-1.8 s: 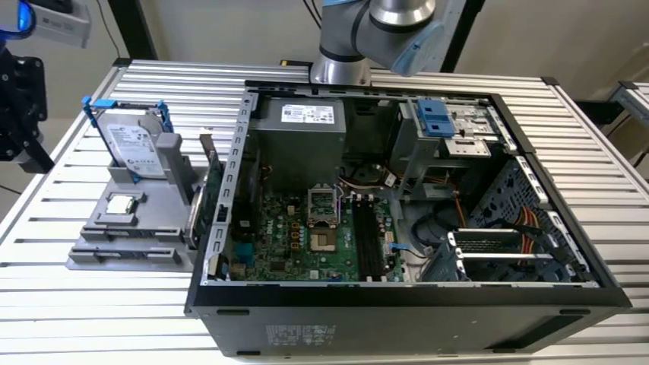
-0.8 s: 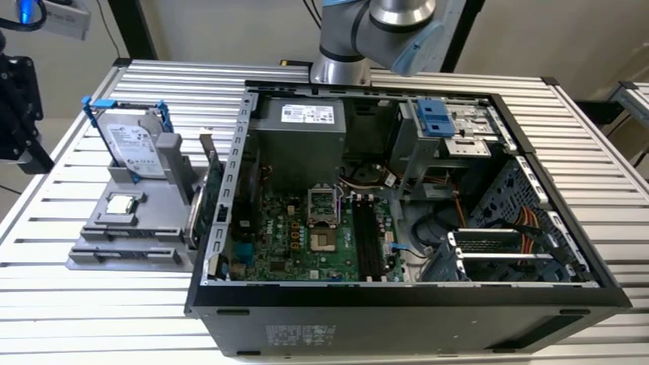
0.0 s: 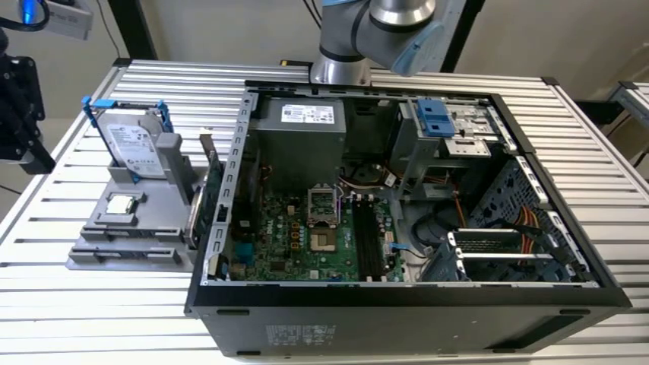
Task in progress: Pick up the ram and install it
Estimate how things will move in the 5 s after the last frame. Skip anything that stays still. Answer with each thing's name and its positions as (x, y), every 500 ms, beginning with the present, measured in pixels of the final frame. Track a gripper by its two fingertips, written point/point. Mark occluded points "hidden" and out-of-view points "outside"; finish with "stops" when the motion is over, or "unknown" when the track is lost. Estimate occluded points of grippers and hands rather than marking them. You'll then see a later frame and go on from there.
gripper: (45, 169)/(45, 169) (50, 170)/(50, 170) (54, 170)/(54, 170) (57, 171)/(57, 171) (59, 170)/(59, 170) (60, 168)/(60, 168) (60, 168)/(60, 168) (60, 168)/(60, 168) (71, 131)/(33, 193) stops

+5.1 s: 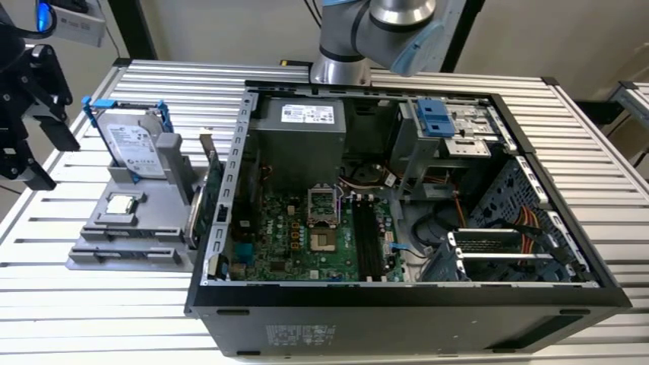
gripper: (72, 132)/(34, 194) (74, 135)/(36, 196) (76, 138)/(39, 199) (77, 140)/(41, 202) (79, 143)/(44, 204) (82, 146)/(47, 207) (86, 153)/(53, 213) (88, 156)/(56, 215) (90, 158)/(58, 218) (92, 162)/(61, 221) (95, 164)/(64, 223)

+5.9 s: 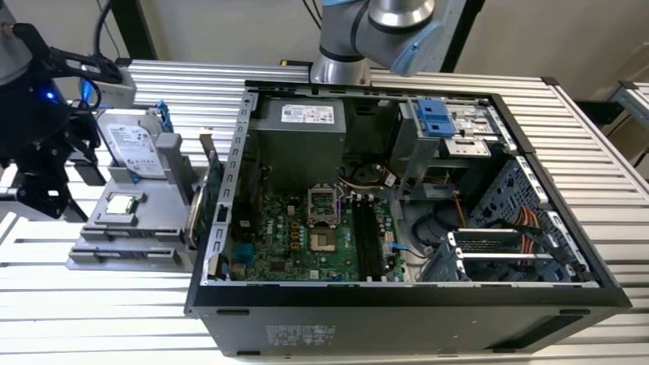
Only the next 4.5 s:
gripper: (98, 169)/(69, 228) (100, 172)/(72, 230) (102, 175)/(74, 232) (104, 177)/(76, 234) (105, 179)/(79, 236) (107, 181)/(81, 238) (109, 184)/(83, 240) (110, 186)/(85, 242) (112, 189)/(87, 245) (114, 192)/(89, 247)

